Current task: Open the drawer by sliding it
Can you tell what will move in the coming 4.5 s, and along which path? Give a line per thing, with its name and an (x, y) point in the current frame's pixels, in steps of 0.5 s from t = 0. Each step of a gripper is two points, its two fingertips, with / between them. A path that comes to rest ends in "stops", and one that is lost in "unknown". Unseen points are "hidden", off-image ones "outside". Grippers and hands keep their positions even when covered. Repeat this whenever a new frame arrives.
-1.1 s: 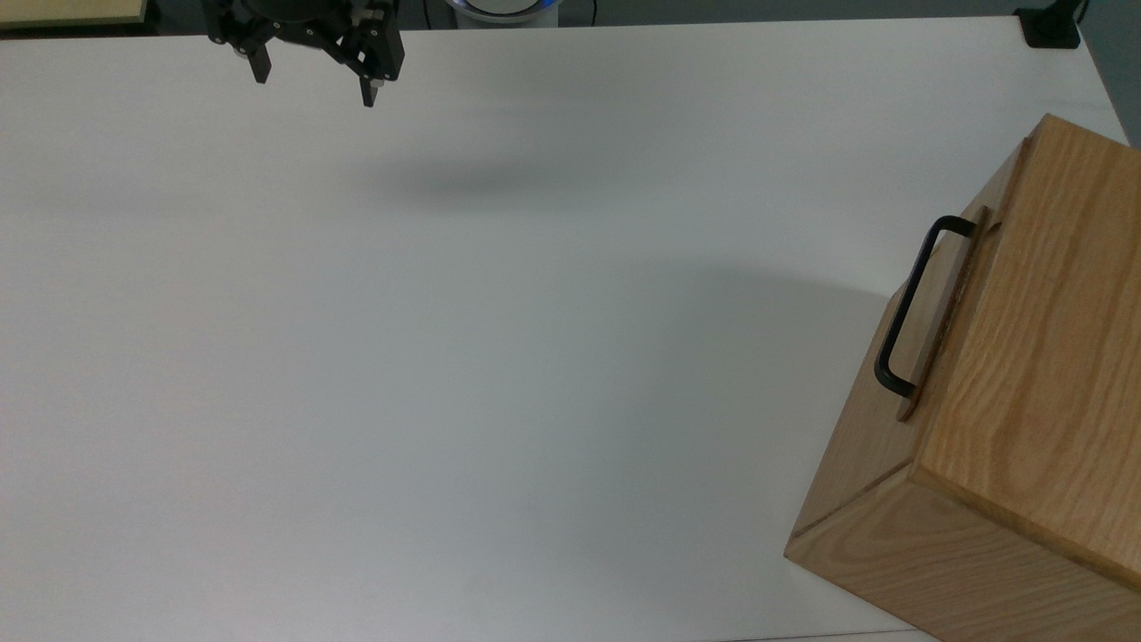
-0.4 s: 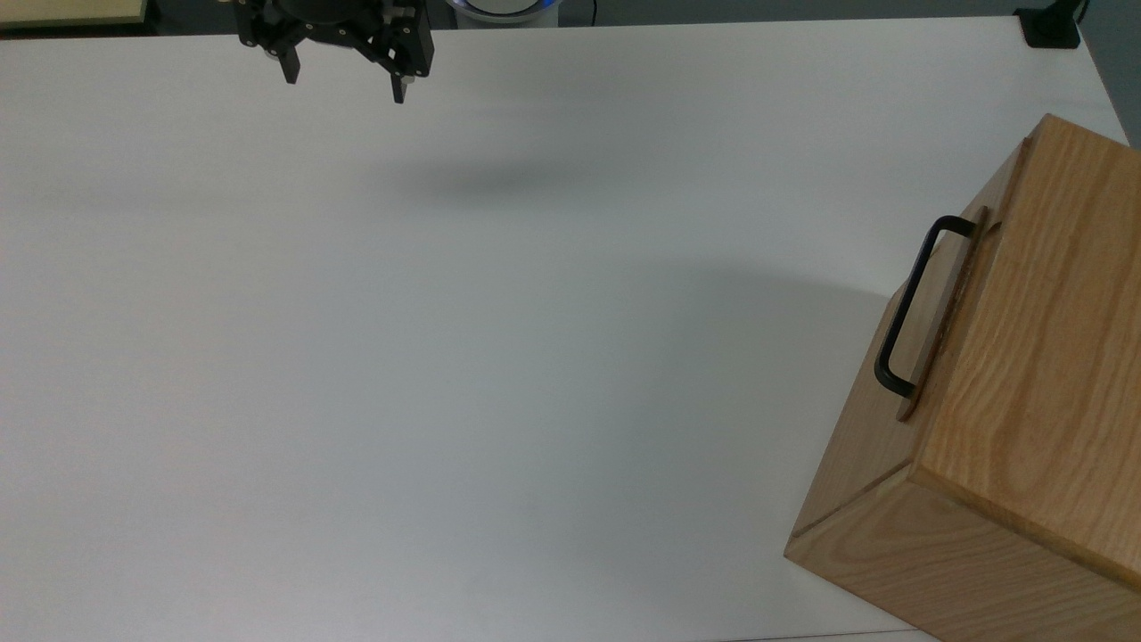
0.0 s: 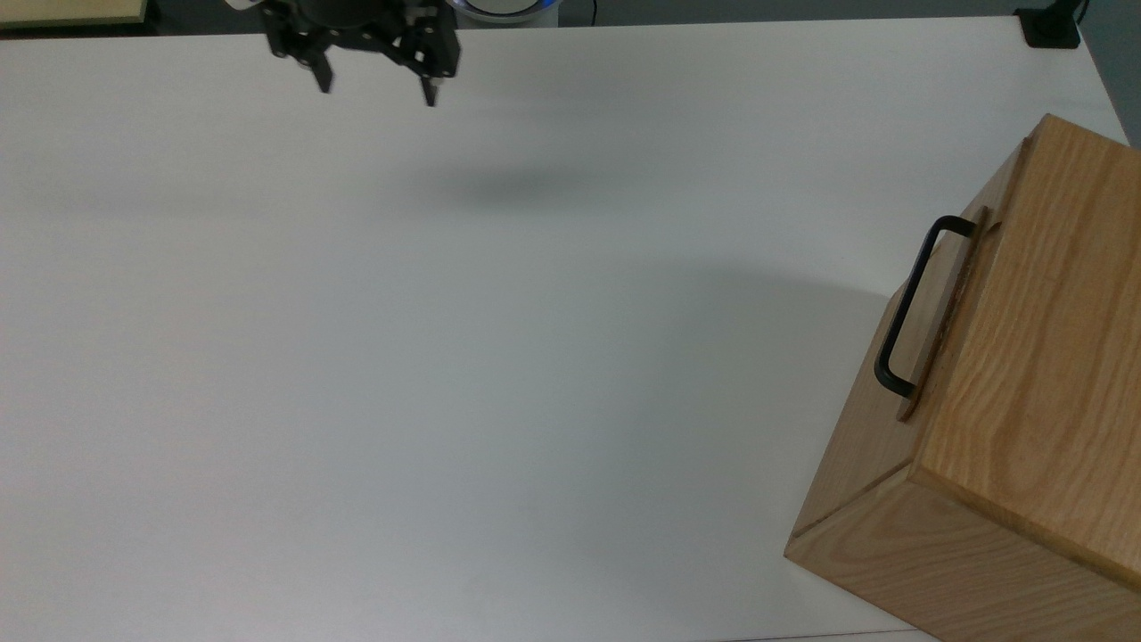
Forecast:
wooden drawer with black handle: (1095, 399) (1095, 399) (1095, 399) (1095, 399) (1095, 399) (1094, 399) (1013, 362) (878, 298) (823, 273) (822, 273)
gripper: (337, 95)/(433, 106) (469, 157)/(559, 151) (658, 201)/(749, 189) (824, 266)/(900, 257) (881, 294)/(929, 291) (908, 308)/(928, 308) (836, 276)/(852, 277) (683, 208)/(696, 209) (618, 193)/(648, 195) (488, 137)/(578, 147)

